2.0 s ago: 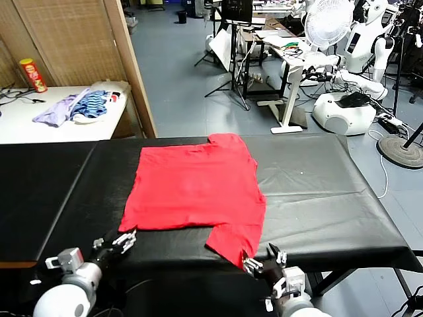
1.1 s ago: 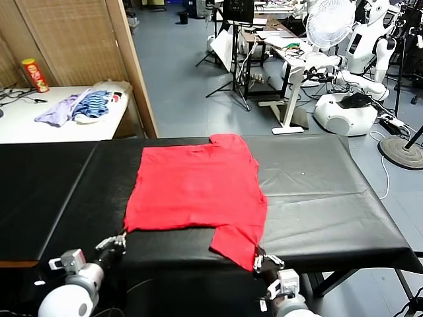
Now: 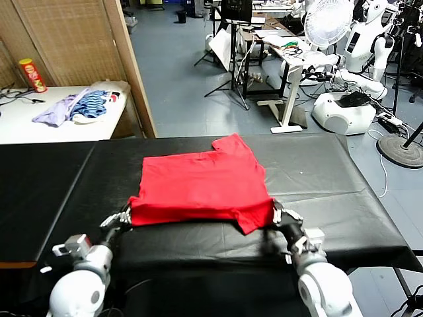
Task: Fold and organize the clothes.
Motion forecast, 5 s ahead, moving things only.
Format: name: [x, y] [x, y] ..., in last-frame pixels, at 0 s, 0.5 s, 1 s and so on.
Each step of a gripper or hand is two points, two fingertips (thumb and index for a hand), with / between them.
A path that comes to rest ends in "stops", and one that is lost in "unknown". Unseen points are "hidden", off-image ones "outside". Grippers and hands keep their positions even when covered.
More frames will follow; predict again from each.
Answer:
red T-shirt: [205, 188] [201, 182] [201, 182] [201, 182] [202, 182] [200, 194] [199, 203] stops
human hand: outside outside outside outside outside outside outside [418, 137]/[408, 134] [412, 141]/[400, 135] [407, 143]/[394, 136] [411, 142]/[400, 135]
robot's left gripper: [131, 202]/[133, 202] [129, 198]/[131, 197] [118, 206]/[141, 203] [128, 218]/[146, 214] [130, 219]/[132, 218] [124, 228]/[126, 228] [102, 244]/[128, 245] [101, 197]/[127, 195] [127, 176]/[148, 174] [132, 175]/[151, 172] [142, 170]/[143, 170]
robot's right gripper: [267, 188]/[265, 189] [259, 179]/[257, 180] [278, 197]/[255, 202] [266, 207]/[257, 208] [269, 210]/[267, 210] [273, 226]/[268, 227] [296, 214]/[270, 219] [286, 162]/[263, 165] [259, 149]/[240, 153] [249, 157]/[233, 160] [241, 157]/[240, 157]

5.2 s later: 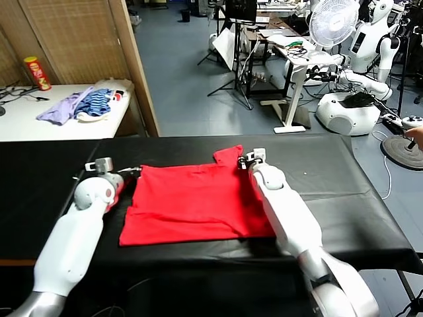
red T-shirt: [200, 203] [199, 205] [197, 207] [197, 210] [197, 213] [198, 216] [198, 216] [198, 213] stops
human hand: [415, 141]/[405, 134] outside outside outside outside [422, 154]/[419, 151] [422, 155]/[419, 152] [422, 149]/[420, 147] [422, 146]/[420, 143] outside outside
robot's left gripper: [142, 167]/[144, 167] [135, 165]/[137, 165] [120, 182]/[122, 182] [119, 214]/[123, 214] [106, 205]/[132, 205] [121, 199]/[142, 195] [133, 197]/[142, 196] [129, 192]/[131, 192] [136, 192]/[154, 190] [148, 186]/[159, 186] [145, 184]/[147, 184]
robot's right gripper: [243, 154]/[242, 155] [251, 153]/[249, 153] [262, 181]/[261, 181] [264, 201]/[258, 202] [282, 177]/[259, 181] [266, 185]/[246, 188] [259, 186]/[248, 188] [257, 188]/[255, 188] [254, 187]/[252, 187] [253, 187]/[251, 187] [257, 187]/[255, 187]

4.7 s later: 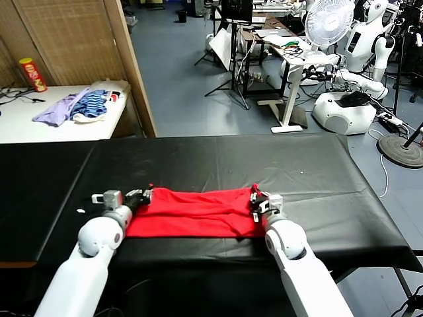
red T-shirt: [198, 213] [196, 210] [197, 210] [199, 210] [200, 210] [169, 209] [166, 208] [179, 206] [186, 205] [190, 204] [192, 206]
robot's left gripper: [152, 186]/[155, 186] [136, 185]/[138, 185] [127, 188]/[140, 188] [122, 204]/[145, 201] [134, 209]/[143, 208] [111, 204]/[113, 204] [116, 196]/[119, 197] [184, 194]/[186, 193] [199, 196]/[202, 196] [204, 188]/[206, 187] [217, 199]/[223, 198]
robot's right gripper: [254, 187]/[252, 187] [258, 186]/[256, 186] [264, 186]/[250, 188] [273, 183]/[249, 186] [276, 181]/[251, 184] [280, 180]/[255, 183] [286, 185]/[260, 187] [290, 188]/[264, 190] [286, 187]/[260, 189] [285, 187]/[259, 190] [279, 186]/[254, 189]

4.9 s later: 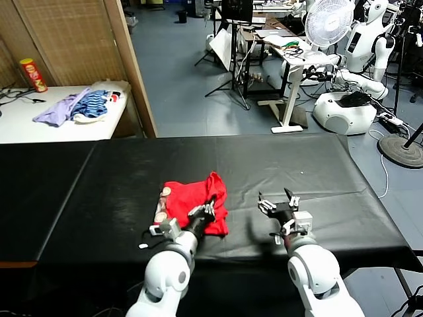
red T-shirt: [192, 206] [193, 206] [195, 207] [196, 207] [193, 206] [163, 202] [119, 193] [152, 198] [176, 205] [179, 204] [183, 202]
robot's left gripper: [215, 197]/[217, 197] [195, 185]/[215, 180] [156, 195]/[178, 191] [159, 203]/[176, 193] [166, 205]/[174, 200] [144, 199]/[147, 199] [87, 171]/[90, 172] [176, 187]/[179, 187] [199, 184]/[222, 190] [173, 185]/[197, 191] [143, 191]/[168, 195]
robot's right gripper: [282, 187]/[257, 190] [245, 180]/[222, 186] [238, 182]/[218, 194] [242, 175]/[218, 180] [248, 174]/[223, 177] [274, 183]/[248, 187] [271, 186]/[245, 190] [270, 192]/[244, 196] [241, 198]/[218, 201] [218, 198]/[208, 197] [220, 180]/[213, 184]

